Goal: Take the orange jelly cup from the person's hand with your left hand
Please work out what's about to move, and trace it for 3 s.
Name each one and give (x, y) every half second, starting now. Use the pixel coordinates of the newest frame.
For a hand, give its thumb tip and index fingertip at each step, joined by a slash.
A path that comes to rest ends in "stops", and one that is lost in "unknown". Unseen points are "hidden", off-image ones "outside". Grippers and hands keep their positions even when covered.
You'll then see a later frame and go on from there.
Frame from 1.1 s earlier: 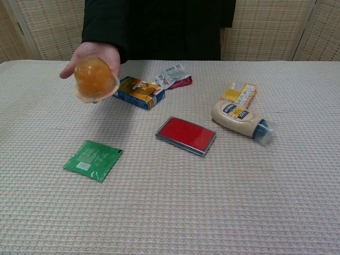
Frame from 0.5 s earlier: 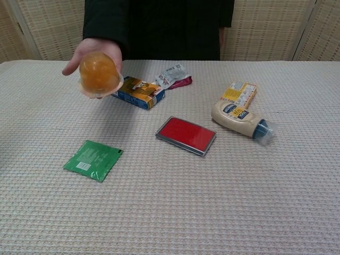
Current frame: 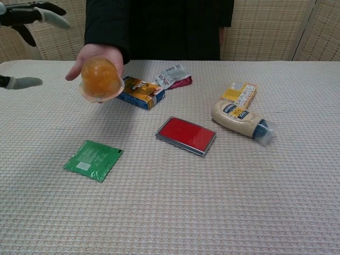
orange jelly cup: (101, 79) (102, 81) (103, 81) (100, 85) (89, 81) (57, 107) (38, 131)
left robot hand: (42, 82)/(70, 27) (98, 93)/(131, 44) (103, 98)/(130, 66) (106, 98)/(119, 80) (95, 95)/(109, 74) (62, 121)/(78, 101) (43, 143)/(58, 126)
human hand on the right: (67, 79)/(91, 99) (67, 81)/(92, 101) (70, 79)/(93, 100) (69, 80)/(93, 99) (67, 79)/(94, 97) (68, 77)/(95, 92) (69, 75)/(96, 89)

